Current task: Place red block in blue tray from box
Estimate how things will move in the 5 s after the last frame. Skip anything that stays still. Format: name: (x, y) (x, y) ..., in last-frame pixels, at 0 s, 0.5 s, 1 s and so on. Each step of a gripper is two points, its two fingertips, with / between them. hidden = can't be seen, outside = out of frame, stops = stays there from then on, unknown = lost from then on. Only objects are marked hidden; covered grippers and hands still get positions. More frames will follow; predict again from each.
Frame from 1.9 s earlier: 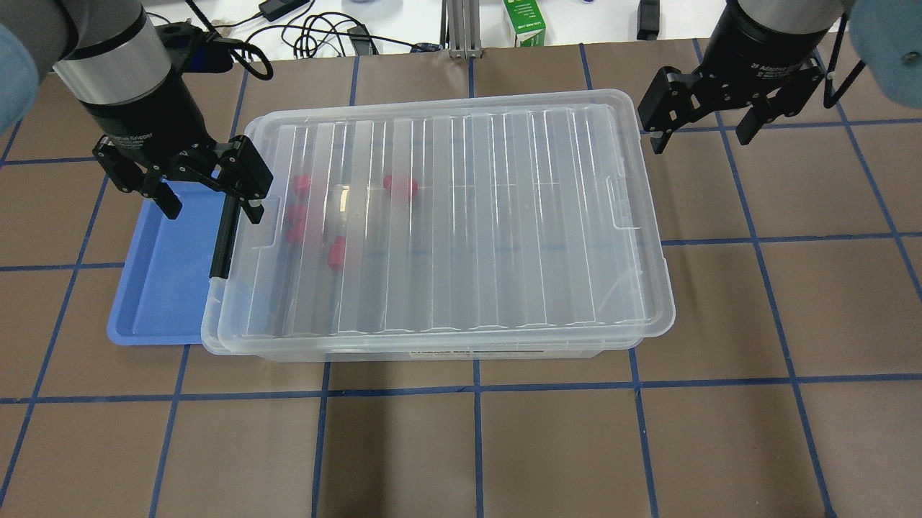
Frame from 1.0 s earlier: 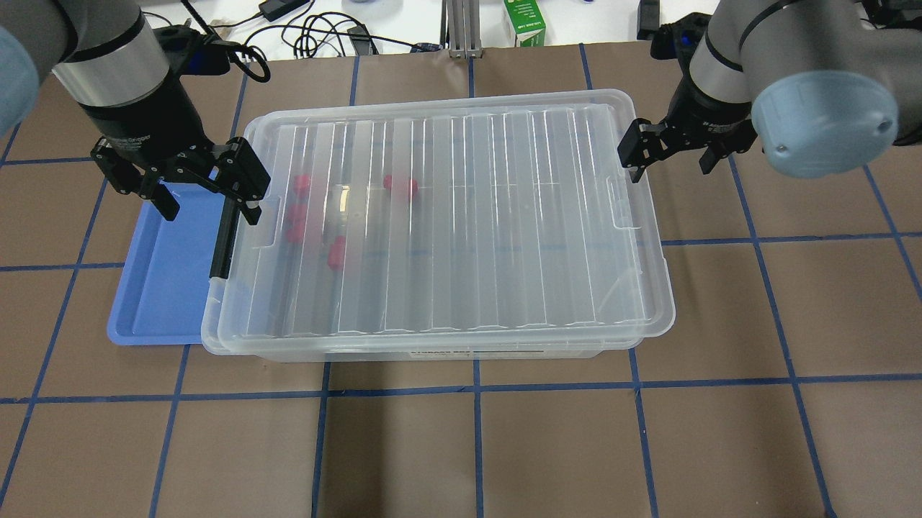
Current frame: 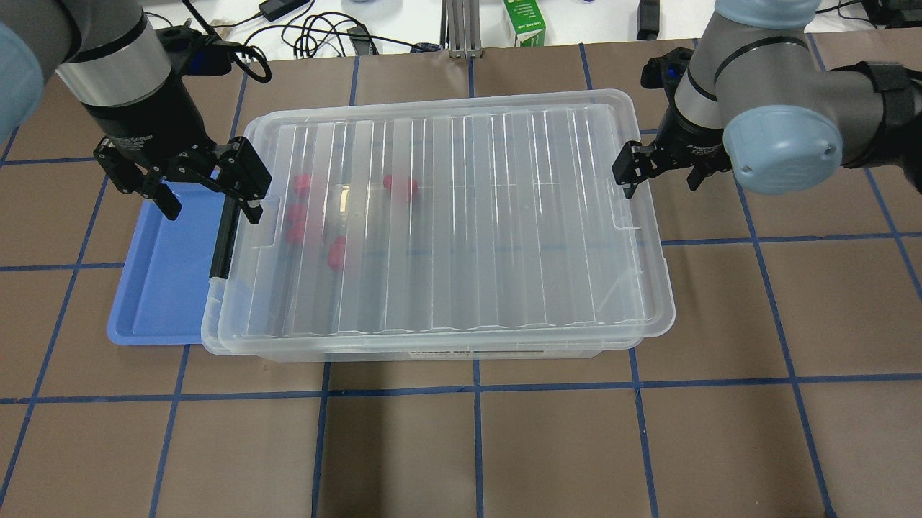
clear plastic box lid: (444, 220) (458, 219) (487, 218) (519, 217) (555, 216) (592, 216) (621, 217) stops
robot's left gripper: (181, 215)/(256, 218) (182, 214)/(256, 217) (182, 213)/(256, 216) (182, 213)/(256, 216) (186, 204)/(259, 207) (194, 205)/(265, 207) (226, 215)/(289, 216) (248, 216)/(307, 218) (276, 218)/(329, 219) (296, 231)/(343, 232) (308, 251)/(352, 251)
robot's right gripper: (630, 191)/(689, 184) (648, 189)/(707, 181) (678, 186)/(737, 176) (710, 183)/(769, 172) (746, 184)/(803, 169) (785, 186)/(841, 170) (819, 189)/(877, 175) (824, 179)/(884, 165) (866, 166)/outside (861, 171)/outside (711, 151)/(793, 147)

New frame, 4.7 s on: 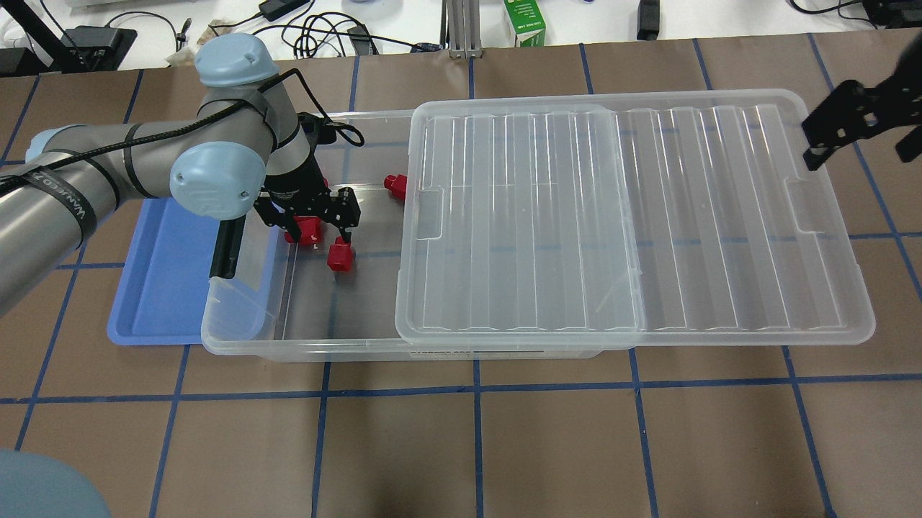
red block: (340, 255) (340, 255) (340, 255) (339, 257) (336, 253) (317, 206) (255, 165) (188, 155) (178, 189) (181, 217) (192, 231)
robot's left gripper: (301, 239)/(347, 239) (312, 258)/(356, 258) (318, 267)/(360, 268) (323, 271)/(360, 271) (332, 265)/(349, 266) (319, 221)/(337, 221) (265, 174)/(286, 173) (150, 166)/(171, 165) (156, 205)/(175, 204) (184, 232)/(202, 231) (194, 244)/(211, 243)
robot's right gripper: (809, 163)/(896, 156) (672, 148)/(751, 145) (663, 148)/(742, 143) (661, 148)/(739, 144) (661, 147)/(739, 143) (661, 147)/(740, 143) (661, 148)/(740, 143) (693, 145)/(772, 133) (873, 147)/outside outside (887, 220)/outside

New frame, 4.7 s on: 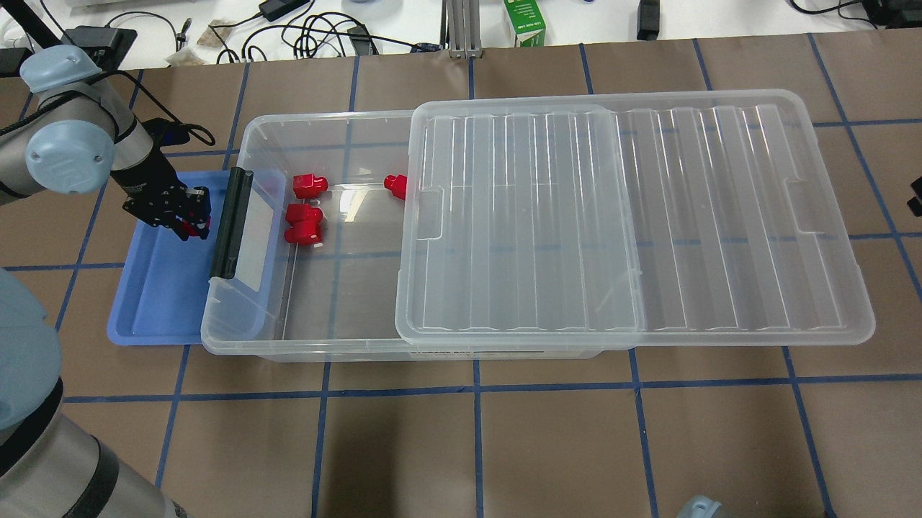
clear plastic box lid: (624, 217) (624, 217) (622, 217) (588, 217) (543, 216) (503, 217) (466, 219) (448, 220) stops
red block: (189, 226) (195, 235) (200, 243) stops
robot's left gripper: (190, 237)/(206, 236) (193, 248)/(210, 246) (194, 255)/(212, 254) (170, 246)/(212, 246) (122, 199)/(177, 198) (120, 161)/(187, 159) (140, 178)/(216, 176) (153, 192)/(229, 189) (177, 204)/(252, 203) (193, 201)/(266, 200) (191, 198)/(266, 196)
robot's right gripper: (921, 205)/outside (878, 220)/outside (848, 214)/(916, 212) (802, 205)/(868, 201) (759, 200)/(823, 196) (716, 196)/(780, 190) (679, 194)/(742, 188) (660, 194)/(722, 188) (671, 163)/(738, 155) (690, 148)/(769, 144) (660, 160)/(740, 156)

